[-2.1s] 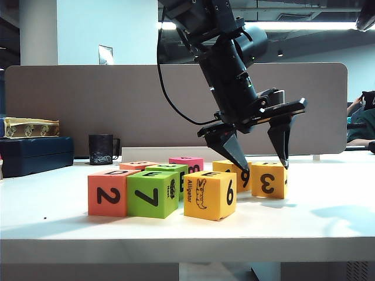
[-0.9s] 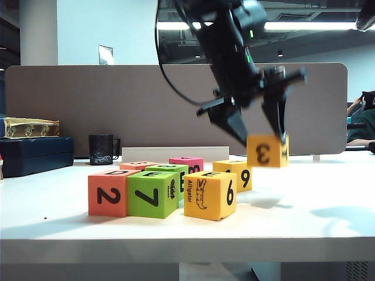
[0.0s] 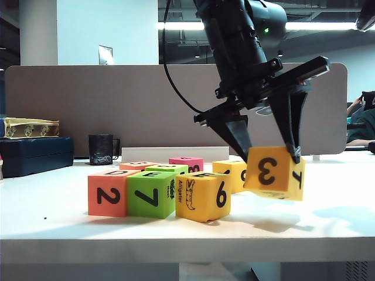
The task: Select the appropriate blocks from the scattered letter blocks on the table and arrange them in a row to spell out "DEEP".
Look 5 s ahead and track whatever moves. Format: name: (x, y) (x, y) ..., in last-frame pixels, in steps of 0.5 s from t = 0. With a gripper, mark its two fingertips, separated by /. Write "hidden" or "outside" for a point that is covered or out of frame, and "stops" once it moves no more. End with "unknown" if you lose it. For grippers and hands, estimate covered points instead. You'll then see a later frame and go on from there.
yellow P block with number 3: (274, 173) (242, 177) (250, 175) (254, 177) (252, 191) (252, 197) stops
yellow E block with alligator: (203, 196) (193, 194) (186, 193) stops
green E block with number 7: (153, 194) (150, 194) (144, 193) stops
red D block with number 2: (114, 193) (112, 193) (108, 193) stops
robot's left gripper: (260, 171)/(294, 163) (230, 172)/(261, 172) (227, 170)/(258, 170) (244, 169)/(277, 166) (234, 191)/(282, 189) (238, 174)/(292, 167) (192, 120)/(230, 116) (151, 87)/(169, 85) (153, 85)/(159, 84) (172, 69)/(175, 67) outside
robot's right gripper: (362, 32)/(362, 32) (364, 34)/(364, 34) (367, 35)/(367, 35) (369, 36)/(369, 36) (370, 37)/(370, 37) (369, 36)/(369, 36) (370, 40)/(370, 40) (364, 56)/(364, 56) (338, 101)/(338, 101) (322, 131)/(322, 131) (314, 141)/(314, 141)

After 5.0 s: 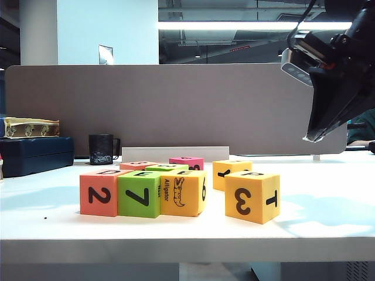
yellow P block with number 3: (252, 197) (252, 197) (252, 197) (250, 196) (227, 195) (215, 193) (210, 191) (213, 190) (214, 189) (210, 188) (207, 188)
yellow E block with alligator: (183, 193) (183, 193) (183, 193) (183, 193) (183, 193) (177, 191) (170, 191) (167, 190) stops
green E block with number 7: (142, 193) (142, 193) (142, 193) (142, 193) (142, 193) (137, 193) (130, 192) (127, 192) stops
red D block with number 2: (106, 193) (106, 193) (106, 193) (106, 193) (106, 193) (99, 193) (91, 193) (87, 193) stops
robot's left gripper: outside outside outside outside outside outside outside outside (139, 4)/(140, 4) stops
robot's right gripper: (314, 141)/(314, 141) (314, 148)/(314, 148) (288, 171)/(288, 171) (289, 191)/(289, 191) (263, 190)/(263, 190) (243, 188)/(243, 188) (232, 189)/(232, 189) (229, 172)/(229, 172) (246, 162)/(246, 162) (246, 180)/(246, 180) (229, 174)/(229, 174)

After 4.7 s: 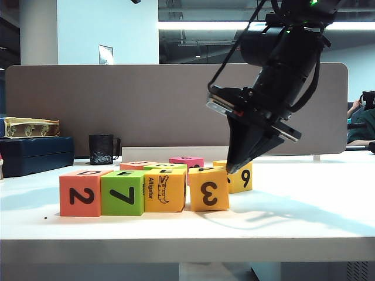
robot's left gripper: (139, 4)/(140, 4) (139, 4)/(140, 4) (138, 5)/(138, 4) (130, 14)/(131, 14) (133, 43)/(134, 43) (136, 42)/(137, 42) (143, 39)/(143, 39) stops
robot's right gripper: (234, 175)/(234, 175) (229, 174)/(229, 174) (231, 160)/(231, 160) (231, 97)/(231, 97) (237, 84)/(237, 84) (231, 83)/(231, 83) (226, 81)/(226, 81) (226, 81)/(226, 81) (222, 80)/(222, 80) (222, 80)/(222, 80) (232, 60)/(232, 60)

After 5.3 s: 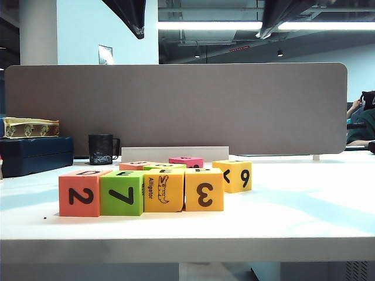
robot's right gripper: (261, 41)/(261, 41) (305, 44)/(305, 44) (345, 55)/(345, 55) outside outside outside outside outside outside stops

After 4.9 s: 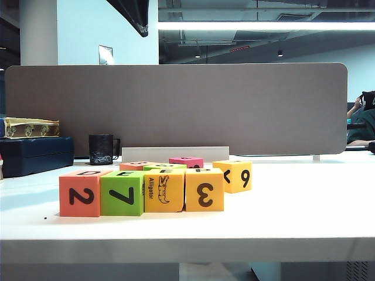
robot's left gripper: (147, 36)/(147, 36) (139, 8)/(139, 8) outside outside outside outside outside outside outside outside outside

